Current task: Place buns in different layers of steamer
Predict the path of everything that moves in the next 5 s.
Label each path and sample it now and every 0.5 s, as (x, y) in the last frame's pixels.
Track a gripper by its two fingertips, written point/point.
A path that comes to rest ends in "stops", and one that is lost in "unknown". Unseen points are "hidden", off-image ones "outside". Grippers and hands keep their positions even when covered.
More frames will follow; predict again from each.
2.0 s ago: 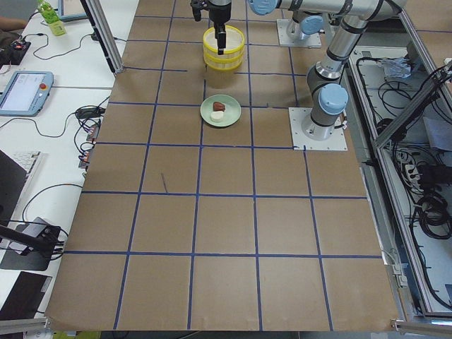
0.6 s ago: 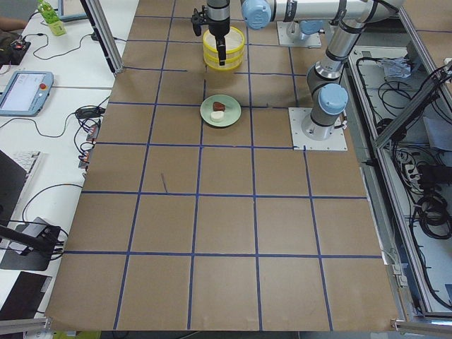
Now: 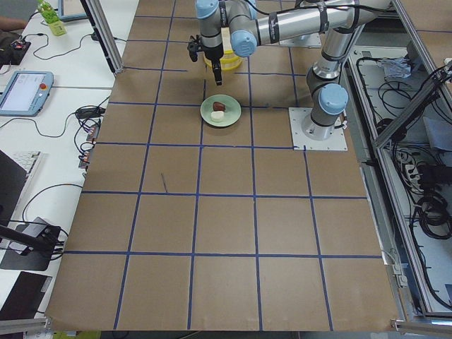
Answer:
white bun: (217, 116) (217, 116) (217, 116) (217, 116) (217, 116) (217, 116) (217, 115) (215, 110) (214, 91) (213, 73) (211, 59)
yellow steamer layer: (224, 42) (223, 42) (221, 41) (219, 33) (217, 23) (215, 15) stops
robot's left gripper: (219, 87)/(216, 73) (214, 106)/(212, 93) (210, 119)/(208, 107) (210, 122)/(208, 110) (213, 122)/(211, 111) (215, 123)/(213, 112) (214, 120)/(213, 116) (210, 114)/(210, 114) (210, 91)/(210, 91) (210, 65)/(210, 64) (210, 53)/(210, 53)
robot's right gripper: (220, 30)/(220, 22) (221, 31)/(221, 27) (222, 31)/(222, 29) (221, 29)/(221, 28) (215, 15)/(215, 15) (216, 4)/(216, 3) stops

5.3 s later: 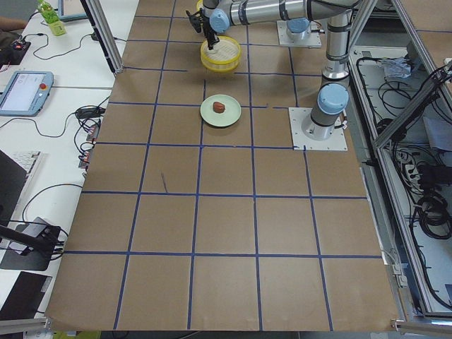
brown bun: (219, 107) (219, 107) (219, 107) (219, 107) (219, 107) (219, 107) (219, 107) (218, 106) (218, 106) (218, 105) (215, 78)
yellow steamer layer: (215, 12) (215, 12) (215, 13) (215, 13) (213, 26) (215, 38) (217, 40) (218, 41) (219, 41) stops
robot's left gripper: (211, 50)/(210, 49) (213, 46)/(213, 45) (214, 48)/(210, 42) (208, 61)/(204, 49) (214, 94)/(211, 81) (221, 107)/(218, 94) (220, 109)/(216, 96) (219, 111)/(216, 99) (217, 112)/(215, 101) (215, 105)/(214, 103) (213, 78)/(212, 77)
robot's right gripper: (217, 2)/(217, 1) (217, 2)/(217, 1) (217, 2)/(217, 1) (216, 3)/(216, 3) (213, 15)/(213, 14) (214, 27)/(214, 26) (216, 30)/(216, 29) (217, 30)/(216, 29) stops

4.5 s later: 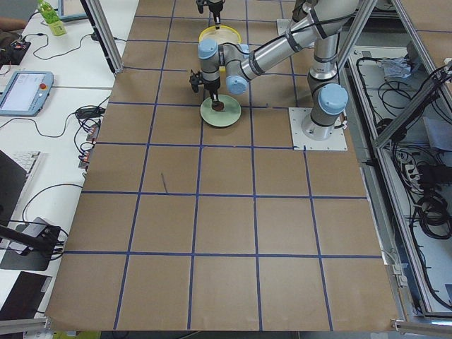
brown bun: (218, 105) (215, 79) (214, 61) (214, 48) (214, 38) (212, 38) (209, 42) stops
robot's left gripper: (215, 106)/(214, 103) (213, 79)/(212, 78) (212, 55)/(212, 54) (212, 52)/(212, 51) (212, 39)/(212, 38) (215, 37)/(214, 36) (219, 40)/(212, 28) (203, 47)/(200, 33) (209, 61)/(207, 46) (227, 64)/(223, 48) (227, 64)/(224, 48)
robot's right gripper: (218, 31)/(218, 30) (219, 31)/(219, 30) (219, 32)/(218, 28) (215, 19)/(214, 8) outside stops

